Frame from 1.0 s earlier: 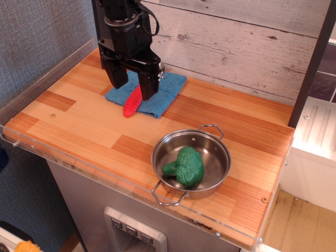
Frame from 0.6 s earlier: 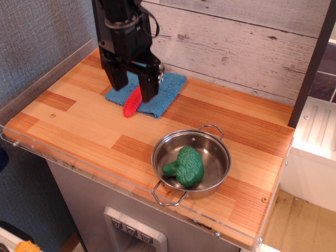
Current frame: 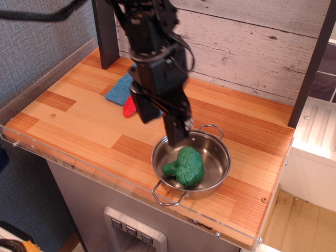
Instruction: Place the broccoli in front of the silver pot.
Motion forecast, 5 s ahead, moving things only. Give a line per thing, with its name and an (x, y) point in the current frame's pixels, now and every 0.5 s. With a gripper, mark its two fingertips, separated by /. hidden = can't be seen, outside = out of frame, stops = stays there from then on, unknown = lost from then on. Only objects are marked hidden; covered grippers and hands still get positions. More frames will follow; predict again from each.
green toy broccoli: (185, 166) (185, 166) (184, 162) (188, 135) (194, 91) (191, 88) (206, 106) (207, 109) (208, 113) stops
black robot gripper: (150, 120)/(178, 143) (166, 152)/(189, 180) (171, 155)/(195, 180) (177, 130)/(199, 150) (181, 90)/(203, 103) (179, 87)/(201, 99) (196, 103)/(216, 117) (169, 89)/(193, 103) (141, 75)/(171, 90) (139, 85)/(170, 99) (137, 93)/(170, 106)

